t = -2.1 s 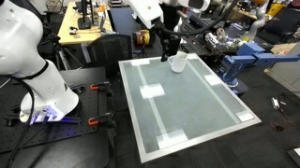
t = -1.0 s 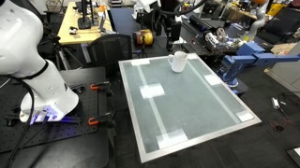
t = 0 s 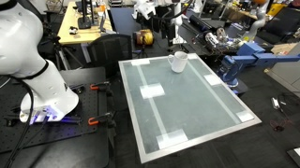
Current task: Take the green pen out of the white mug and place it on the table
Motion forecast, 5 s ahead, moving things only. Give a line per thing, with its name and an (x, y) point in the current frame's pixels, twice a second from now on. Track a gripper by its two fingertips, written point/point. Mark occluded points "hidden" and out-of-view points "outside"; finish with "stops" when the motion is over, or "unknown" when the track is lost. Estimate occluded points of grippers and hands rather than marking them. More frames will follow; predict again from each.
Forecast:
gripper: (171, 45)/(165, 38) (177, 47)/(170, 40) (181, 49)/(175, 42) (182, 49)/(175, 42) (182, 50)/(175, 43) (181, 51)/(176, 46) (181, 52)/(177, 49) (182, 55)/(179, 52) (183, 55)/(180, 53) (184, 57)/(181, 54) (184, 58)/(182, 55)

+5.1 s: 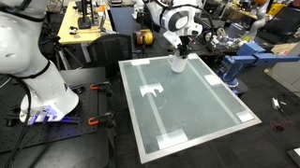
green pen: (180, 62) (180, 62) (180, 62) (180, 62) (180, 61) (181, 60) (181, 58) (184, 53) (187, 49) (191, 47) (194, 48)
gripper: (184, 58)/(182, 55) (184, 59)/(181, 56) (184, 59)/(181, 56) (183, 59)/(182, 58) (183, 59)/(182, 58) (183, 58)/(182, 57) (186, 54)/(185, 53) (188, 49)/(187, 49) (190, 44)/(189, 43) (194, 41)/(193, 40) (198, 42)/(197, 41)

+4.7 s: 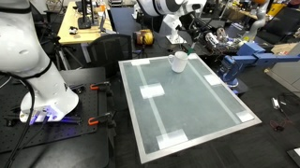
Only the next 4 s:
green pen: (193, 46) (194, 49) (189, 60) (181, 68) (174, 73) (172, 79) (170, 83) stops
gripper: (196, 41)/(195, 40) (197, 45)/(196, 44) (193, 58)/(193, 56) (185, 66)/(185, 64) (178, 73)/(178, 71) (176, 79)/(176, 77) (173, 83)/(174, 81) (172, 86)/(173, 81) (178, 83)/(179, 72)

